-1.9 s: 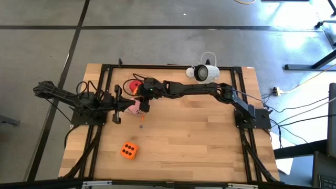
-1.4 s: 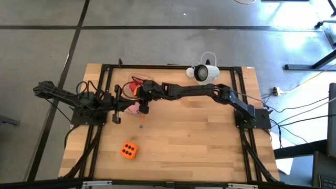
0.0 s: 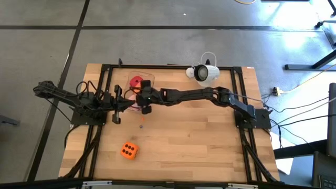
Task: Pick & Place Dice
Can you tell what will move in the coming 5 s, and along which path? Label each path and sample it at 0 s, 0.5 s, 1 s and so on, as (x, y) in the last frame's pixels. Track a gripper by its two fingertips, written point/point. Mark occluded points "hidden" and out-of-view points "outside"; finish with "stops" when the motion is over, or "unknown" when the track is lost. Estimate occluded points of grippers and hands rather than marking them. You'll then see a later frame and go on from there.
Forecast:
robot's left gripper: (136, 101)/(136, 101) (136, 101)/(136, 101) (136, 102)/(136, 102) (134, 106)/(134, 106) (134, 107)/(134, 108) (136, 107)/(136, 107) (138, 107)/(138, 107) (140, 108)/(140, 108) (141, 108)/(141, 109) (144, 110)/(144, 110) (145, 106)/(145, 106)
robot's right gripper: (136, 97)/(136, 93) (135, 99)/(136, 94) (131, 108)/(131, 104) (133, 109)/(132, 105) (147, 100)/(147, 96) (180, 83)/(183, 79) (208, 80)/(211, 76) (211, 86)/(213, 82) stops

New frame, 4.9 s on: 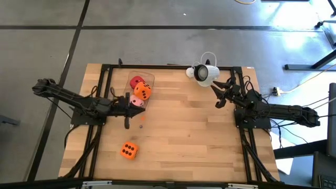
large orange die: (129, 150) (129, 150) (129, 150) (129, 150) (129, 150) (129, 150) (129, 150) (129, 150) (131, 150) (133, 153) (137, 154)
robot's left gripper: (146, 109)/(146, 109) (143, 110)/(143, 111) (138, 125)/(141, 128) (126, 130)/(131, 135) (121, 137)/(125, 141) (121, 144)/(125, 148) (121, 147)/(124, 151) (122, 148)/(125, 151) (124, 148)/(127, 150) (128, 147)/(129, 148) (132, 152)/(132, 153)

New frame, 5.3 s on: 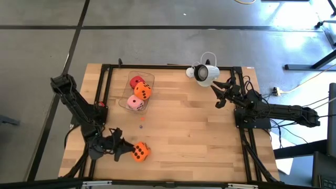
large orange die: (140, 152) (146, 136) (151, 121) (148, 107) (140, 93) (135, 91) (126, 95) (126, 92) stops
robot's left gripper: (134, 149)/(134, 150) (140, 134)/(140, 136) (143, 122)/(144, 124) (144, 108)/(144, 109) (135, 91)/(136, 92) (131, 89)/(132, 89) (130, 92)/(130, 92) (130, 92)/(130, 93) (132, 95)/(133, 97) (134, 98)/(138, 102) (139, 106)/(143, 110)

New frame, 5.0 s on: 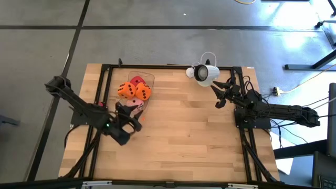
tiny orange die: (142, 119) (142, 119) (142, 119) hidden hidden (142, 125) hidden hidden hidden hidden hidden
robot's left gripper: (139, 106)/(143, 110) (143, 119)/(148, 122) (143, 124)/(147, 128) (140, 123)/(145, 126) (137, 125)/(142, 128) (137, 125)/(142, 128) (137, 124)/(142, 127) (138, 125)/(143, 128) (139, 124)/(144, 128) stops

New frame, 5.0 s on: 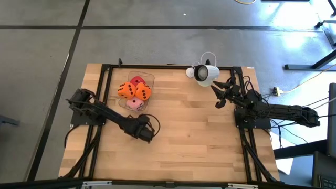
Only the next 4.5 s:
robot's left gripper: (141, 126)/(145, 130) (141, 127)/(145, 130) (145, 128)/(145, 128) (154, 131)/(155, 132) (154, 123)/(155, 124) (142, 110)/(143, 111) (136, 100)/(137, 100) (135, 97)/(138, 99) (135, 99)/(139, 100) (139, 102)/(143, 105)

